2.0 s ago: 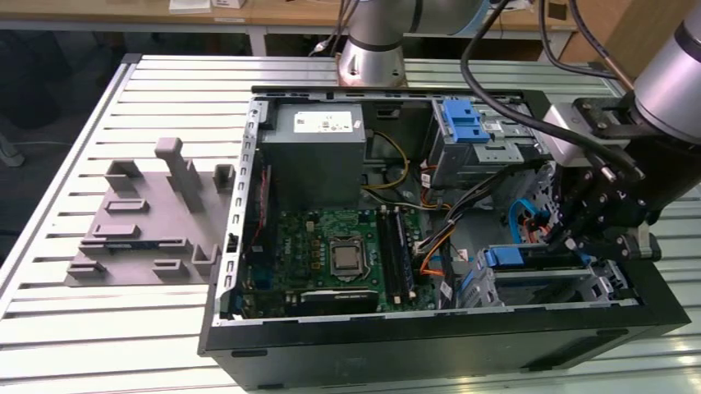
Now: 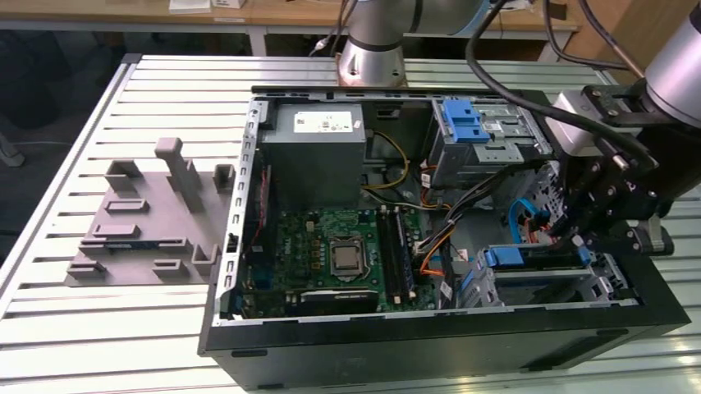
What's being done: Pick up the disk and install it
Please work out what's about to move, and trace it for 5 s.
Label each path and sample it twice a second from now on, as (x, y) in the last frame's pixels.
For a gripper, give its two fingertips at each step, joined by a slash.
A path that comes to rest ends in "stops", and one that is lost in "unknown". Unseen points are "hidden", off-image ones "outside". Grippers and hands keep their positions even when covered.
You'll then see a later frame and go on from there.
gripper: (561, 235)/(567, 247) (564, 233)/(569, 243) (567, 237)/(567, 237) (567, 237)/(567, 237) (567, 237)/(567, 237) (567, 237)/(567, 237) (561, 237)/(561, 238) (557, 237)/(557, 238) (560, 234)/(560, 235) (559, 231)/(559, 231) (556, 227)/(557, 227)

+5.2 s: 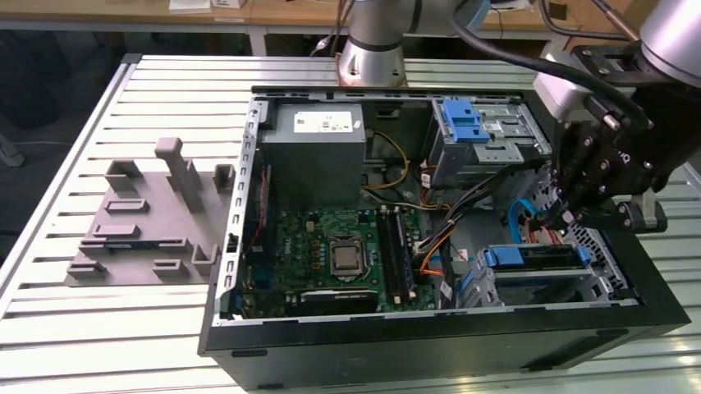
gripper: (556, 224)/(556, 225) (552, 217)/(552, 217) (548, 212)/(548, 213) (545, 208)/(546, 208) (543, 207)/(547, 213) (541, 206)/(547, 218) (540, 207)/(546, 219) (538, 209)/(544, 220) (537, 210)/(543, 222) stops

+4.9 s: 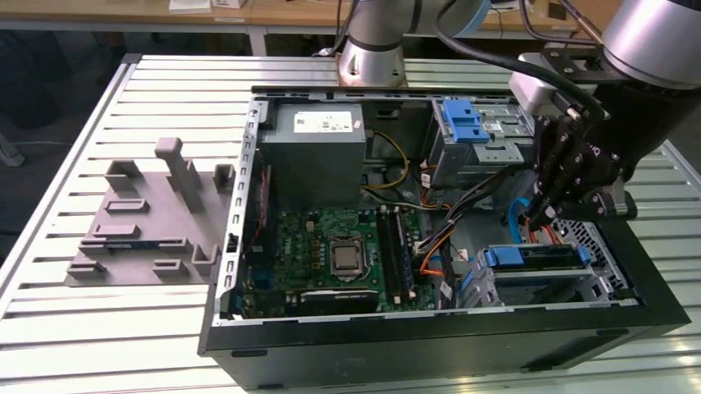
gripper: (538, 215)/(540, 220) (537, 218)/(540, 223) (537, 220)/(540, 225) (539, 223)/(541, 228) (540, 228)/(542, 234) (540, 232)/(543, 237) (540, 234)/(542, 240) (540, 237)/(543, 243) stops

